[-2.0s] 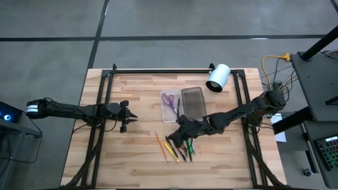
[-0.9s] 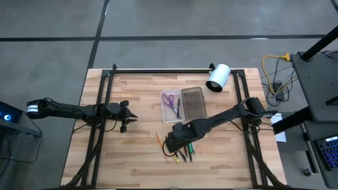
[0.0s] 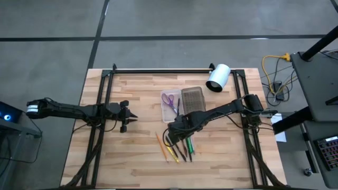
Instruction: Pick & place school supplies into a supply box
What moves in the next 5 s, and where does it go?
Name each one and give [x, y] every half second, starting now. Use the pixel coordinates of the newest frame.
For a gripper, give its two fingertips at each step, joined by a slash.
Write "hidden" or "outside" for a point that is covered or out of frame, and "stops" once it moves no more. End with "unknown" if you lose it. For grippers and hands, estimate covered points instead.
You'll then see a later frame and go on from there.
brown pen: [184, 147] [185, 147] [185, 147] [185, 147] [184, 143] [181, 139] hidden hidden hidden hidden [180, 108]
robot's right gripper: [181, 136]/[183, 135] [180, 138]/[182, 137] [181, 140]/[183, 139] [181, 139]/[182, 138] [181, 139]/[181, 138] [169, 129]/[170, 129] [163, 114]/[163, 114] [166, 105]/[167, 105] [172, 99]/[172, 99] [177, 99]/[178, 99] [179, 101]/[181, 100]

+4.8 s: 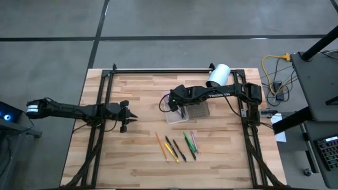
robot's right gripper: [179, 100]/[181, 100] [177, 102]/[180, 101] [174, 111]/[175, 110] [173, 120]/[175, 119] [172, 128]/[174, 127] [174, 138]/[176, 137] [184, 136]/[187, 135] [190, 134]/[192, 133] [191, 135]/[193, 134] stops

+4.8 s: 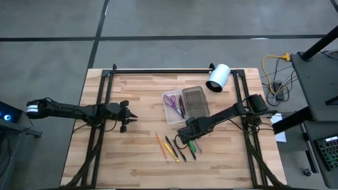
robot's right gripper: [193, 136]/[195, 135] [192, 136]/[194, 135] [192, 135]/[194, 134] [189, 135]/[190, 135] [178, 128]/[179, 128] [181, 130]/[182, 130] [184, 134]/[186, 132] [186, 138]/[189, 135] [188, 139]/[191, 137] [191, 140]/[193, 138] [192, 139]/[192, 139]

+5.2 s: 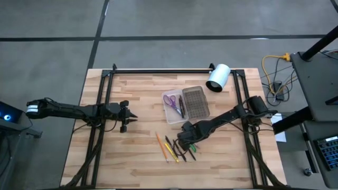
light purple pen: [191, 140] hidden hidden hidden hidden hidden hidden hidden hidden [181, 107] [181, 107]
robot's right gripper: [190, 138]/[190, 138] [179, 129]/[179, 129] [176, 118]/[176, 118] [176, 108]/[176, 108] [177, 104]/[177, 104] [178, 104]/[179, 103] [177, 105]/[179, 104] [173, 115]/[175, 114] [172, 124]/[174, 123] [174, 135]/[176, 134] [171, 142]/[173, 141]

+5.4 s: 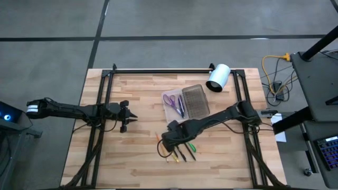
robot's right gripper: [175, 140]/[177, 139] [179, 139]/[181, 138] [181, 137]/[183, 136] [185, 137]/[188, 136] [184, 139]/[186, 138] [185, 139]/[187, 138] [185, 139]/[187, 138] [187, 141]/[189, 140] [186, 141]/[188, 140] [187, 141]/[187, 141] [181, 135]/[181, 135]

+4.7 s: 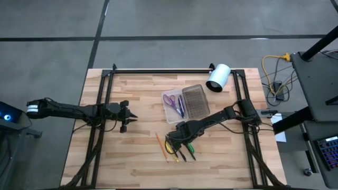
green pen: [188, 143] [183, 130] [178, 112] [179, 108] [180, 108] [181, 108] [178, 108] stops
robot's right gripper: [185, 140]/[186, 140] [177, 127]/[177, 127] [176, 107]/[176, 107] [176, 102]/[176, 102] [180, 104]/[181, 104] [180, 104]/[182, 103] [178, 105]/[180, 104] [176, 108]/[178, 107] [175, 116]/[177, 115] [175, 126]/[177, 125] [175, 138]/[177, 137]

